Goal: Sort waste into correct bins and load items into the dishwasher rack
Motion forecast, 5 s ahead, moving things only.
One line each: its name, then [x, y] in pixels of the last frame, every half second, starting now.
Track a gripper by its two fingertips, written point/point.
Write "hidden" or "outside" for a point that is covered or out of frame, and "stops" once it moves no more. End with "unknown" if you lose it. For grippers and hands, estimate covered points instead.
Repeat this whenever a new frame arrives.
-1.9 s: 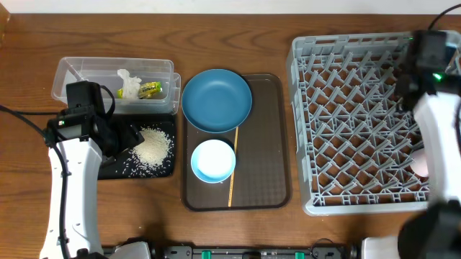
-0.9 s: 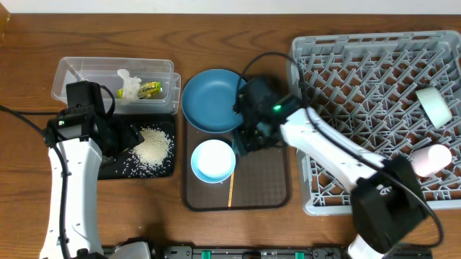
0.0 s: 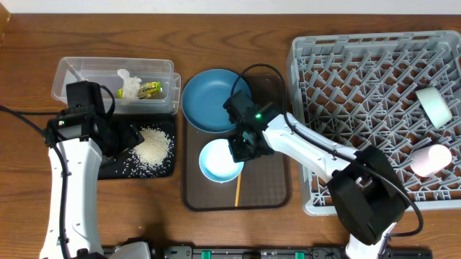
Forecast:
small light blue bowl: [221, 160] [242, 135] [346, 81] [409, 58] [410, 79] [392, 87] [372, 91] hidden [372, 91] stops
dark blue plate: [217, 101] [217, 101] [217, 101] [217, 101] [217, 101] [217, 101] [217, 101] [217, 101] [217, 101] [218, 115] [256, 70]
wooden chopstick: [241, 165] [260, 165] stops
robot's right gripper: [241, 155]/[241, 155] [266, 128]/[266, 128] [367, 79]/[367, 79] [430, 52]/[430, 52] [416, 76]/[416, 76] [395, 93]/[398, 92] [367, 105]/[381, 103] [305, 76]/[325, 75] [245, 99]/[261, 98] [251, 110]/[251, 110] [305, 62]/[305, 62]

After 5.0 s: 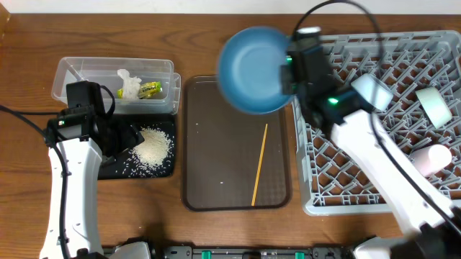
dark blue plate: [256, 70] [342, 67] [365, 70] [346, 78] [331, 85] hidden [329, 84] stops
robot's right gripper: [305, 62]/[305, 62] [392, 45]/[392, 45] [374, 57]/[374, 57] [351, 65]/[357, 59] [332, 82]/[346, 72] [312, 69]/[345, 57] [271, 116]/[293, 108] [249, 160]/[268, 156] [243, 177]/[261, 174] [257, 177]/[257, 177] [257, 172]/[257, 172]

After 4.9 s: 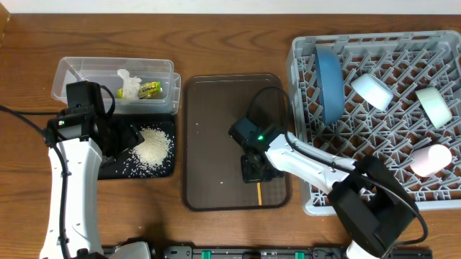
wooden chopstick: [257, 164] [283, 135] [303, 144] [315, 149] hidden hidden hidden hidden hidden hidden hidden
robot's left gripper: [108, 155]/[135, 138] [108, 155]/[135, 138] [108, 155]/[135, 138] [108, 155]/[135, 138] [108, 155]/[135, 138] [108, 155]/[135, 138] [108, 155]/[135, 138] [117, 151]/[144, 135] [133, 165]/[163, 156] [133, 165]/[166, 163] [128, 169]/[162, 169]
robot's right gripper: [257, 176]/[257, 176] [288, 154]/[288, 154] [312, 158]/[312, 158] [314, 162]/[316, 162] [308, 158]/[318, 157] [287, 128]/[311, 129] [337, 113]/[362, 121] [338, 118]/[365, 122] [343, 136]/[372, 140] [340, 159]/[377, 168] [338, 170]/[374, 180]

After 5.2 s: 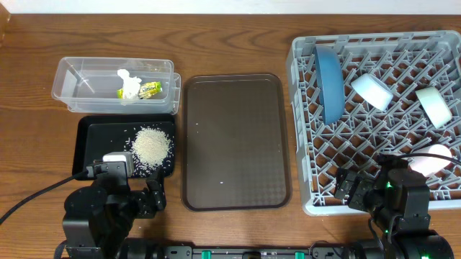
robot's left gripper: [128, 169]/[162, 169] [128, 169]/[162, 169] [128, 169]/[163, 170] [128, 170]/[163, 170] [128, 170]/[163, 170] [129, 171]/[163, 171] [129, 171]/[163, 171] [129, 172]/[163, 172] [138, 158]/[169, 159] [140, 145]/[171, 148] [139, 146]/[170, 149]
robot's right gripper: [338, 170]/[374, 180] [338, 171]/[375, 180] [341, 169]/[377, 177] [338, 147]/[376, 148] stops

